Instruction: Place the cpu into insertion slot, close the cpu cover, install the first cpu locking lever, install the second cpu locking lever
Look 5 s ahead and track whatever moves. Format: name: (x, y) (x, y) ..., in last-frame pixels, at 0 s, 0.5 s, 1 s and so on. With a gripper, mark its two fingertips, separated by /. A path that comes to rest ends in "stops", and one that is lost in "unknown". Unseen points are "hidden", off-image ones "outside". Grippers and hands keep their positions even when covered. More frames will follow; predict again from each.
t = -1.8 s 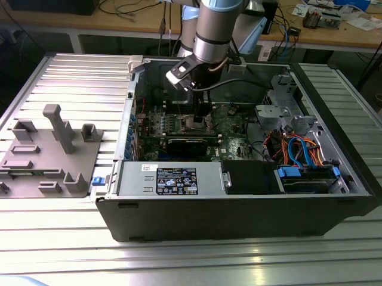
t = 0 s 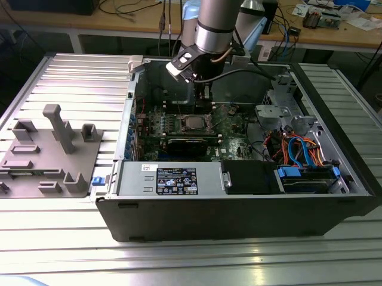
gripper: (197, 110)/(197, 110) (197, 109)/(197, 108) (197, 107)/(197, 107) (197, 105)/(197, 105) (197, 105)/(197, 105) (197, 105)/(197, 105) (197, 105)/(197, 105) (199, 105)/(199, 105) (202, 105)/(202, 105) stops

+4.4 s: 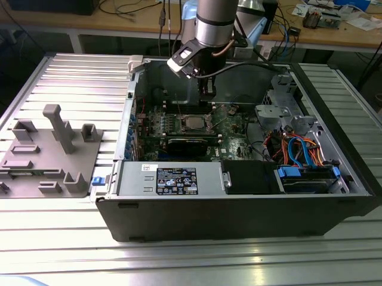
gripper: (202, 104)/(202, 104) (202, 104)/(202, 104) (203, 104)/(203, 104) (207, 104)/(207, 103) (210, 103)/(210, 103) (211, 103)/(211, 102) (214, 102)/(214, 102) (216, 101)/(216, 101) (217, 101)/(217, 101) (219, 100)/(219, 100) (220, 99)/(220, 99)

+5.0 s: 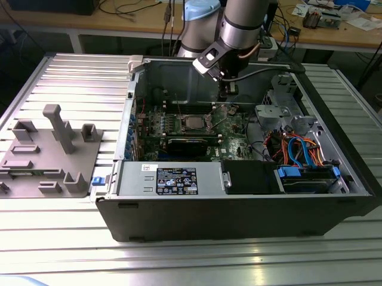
gripper: (220, 99)/(220, 99) (222, 99)/(222, 98) (223, 98)/(223, 98) (224, 97)/(224, 97) (225, 96)/(225, 96) (225, 95)/(225, 95) (226, 95)/(226, 95) (231, 97)/(231, 97) (236, 100)/(235, 100) (237, 102)/(237, 102) (237, 105)/(237, 105)

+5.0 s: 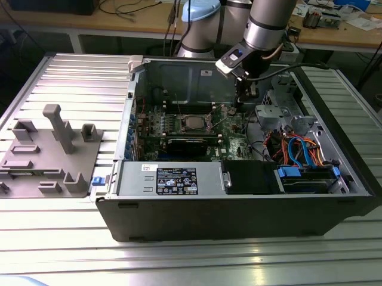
metal CPU socket cover: (218, 115) (218, 115) (218, 115) (217, 115) (214, 114) (211, 114) (208, 114) (209, 113) (199, 120) (195, 123) (195, 123)
gripper: (237, 105)/(237, 105) (236, 108)/(236, 108) (233, 110)/(233, 110) (230, 110)/(230, 110) (227, 110)/(227, 110) (224, 110)/(224, 110) (219, 110)/(219, 110) (216, 110)/(216, 110) (214, 110)/(214, 110) (212, 110)/(212, 110) (211, 110)/(211, 110)

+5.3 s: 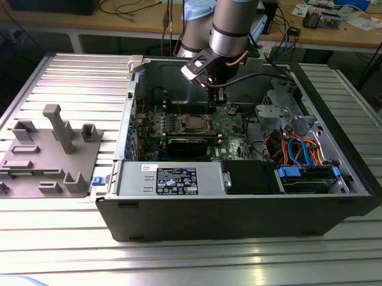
gripper: (210, 110)/(210, 110) (208, 110)/(208, 110) (206, 110)/(206, 110) (204, 111)/(204, 111) (201, 113)/(201, 113) (200, 114)/(200, 114) (198, 115)/(198, 115) (195, 116)/(195, 116) (192, 118)/(192, 118) (190, 120)/(190, 120) (189, 121)/(189, 121)

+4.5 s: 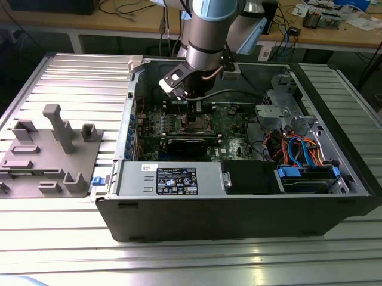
gripper: (190, 120)/(190, 120) (189, 121)/(189, 121) (188, 122)/(188, 122) (188, 123)/(188, 123) (192, 121)/(192, 121) (194, 119)/(194, 119) (194, 118)/(194, 117) (194, 117)/(194, 117) (195, 115)/(194, 115) (195, 114)/(195, 114) (195, 111)/(195, 111)

